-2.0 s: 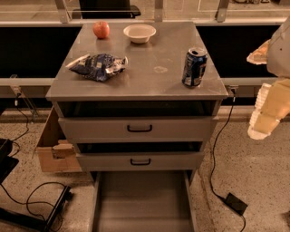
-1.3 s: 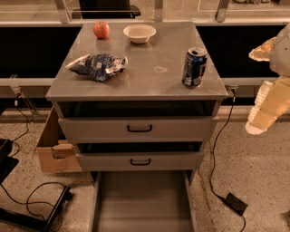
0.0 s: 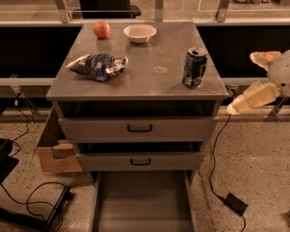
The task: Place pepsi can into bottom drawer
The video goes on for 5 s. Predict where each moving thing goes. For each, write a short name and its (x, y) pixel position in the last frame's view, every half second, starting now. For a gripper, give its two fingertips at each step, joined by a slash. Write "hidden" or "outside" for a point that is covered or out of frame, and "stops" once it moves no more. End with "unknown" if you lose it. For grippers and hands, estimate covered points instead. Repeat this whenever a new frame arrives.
robot gripper: (229, 111)/(251, 56) (226, 109)/(251, 56) (220, 99)/(248, 50) (212, 85)/(242, 42) (203, 78)/(233, 40) (194, 75)/(222, 41) (184, 72)/(210, 42) (178, 68)/(194, 48) (178, 64)/(189, 50) (177, 64)/(187, 50) (175, 65)/(185, 50)

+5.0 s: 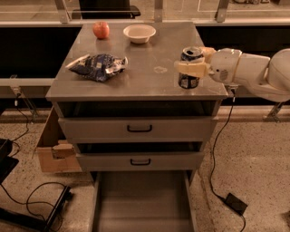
blue pepsi can: (191, 68) (192, 76) (187, 101) (206, 126) (219, 139) (209, 142) (188, 152) (178, 159) (168, 165) (158, 174) (149, 186)
robot gripper: (175, 65)/(185, 50) (173, 76)/(185, 55) (166, 101)/(180, 78) (185, 128)/(198, 104) (200, 142)/(212, 120) (191, 145)/(202, 123) (172, 155)/(183, 135) (163, 162)/(173, 143) (154, 169)/(163, 151) (145, 178)/(154, 161) (137, 189)/(145, 174)

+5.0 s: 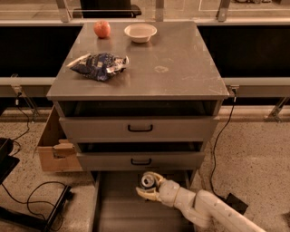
blue pepsi can: (149, 186) (145, 188) (139, 189) (130, 190) (122, 193) (121, 195) (120, 197) stops
robot gripper: (137, 189)/(145, 174) (134, 191)/(142, 176) (128, 193)/(135, 178) (121, 195)/(127, 180) (113, 198)/(117, 184) (112, 200)/(116, 185) (111, 202)/(115, 187) (109, 203)/(114, 184) (114, 205)/(121, 181) (122, 207)/(131, 178) (130, 209)/(141, 174)

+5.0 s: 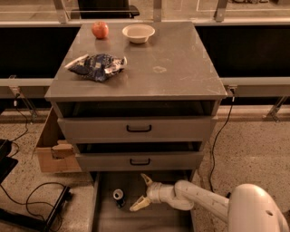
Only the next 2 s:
robot gripper: (130, 209)/(141, 174) (137, 210)/(147, 174) (143, 210)/(154, 175) (151, 212)/(161, 175) (163, 216)/(171, 177)

